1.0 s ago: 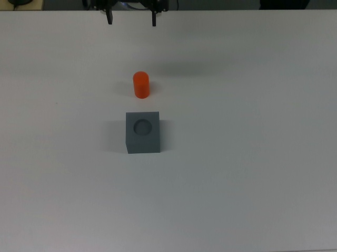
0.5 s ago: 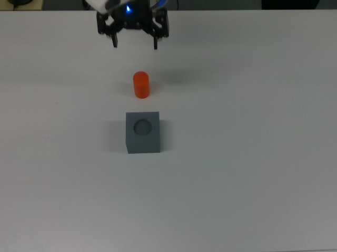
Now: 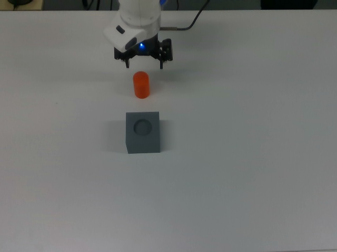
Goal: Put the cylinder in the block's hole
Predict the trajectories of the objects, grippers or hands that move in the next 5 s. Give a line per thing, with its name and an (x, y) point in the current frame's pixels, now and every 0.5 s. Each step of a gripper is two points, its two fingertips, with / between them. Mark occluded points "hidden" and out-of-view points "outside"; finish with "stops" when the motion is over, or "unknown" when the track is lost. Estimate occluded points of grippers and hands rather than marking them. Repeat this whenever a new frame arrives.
orange cylinder: (141, 85) (141, 85) (136, 85) (136, 77) (137, 98) (137, 110) (137, 114) (137, 118) (138, 119) (143, 119) (144, 122)
gripper: (130, 66)/(161, 66) (131, 79)/(156, 79) (130, 81)/(146, 81) (127, 67)/(145, 68) (129, 96)/(147, 96) (129, 103)/(147, 104) (129, 107)/(147, 108) (129, 111)/(147, 112) (130, 112)/(148, 113) (134, 113)/(152, 113) (132, 112)/(158, 113)

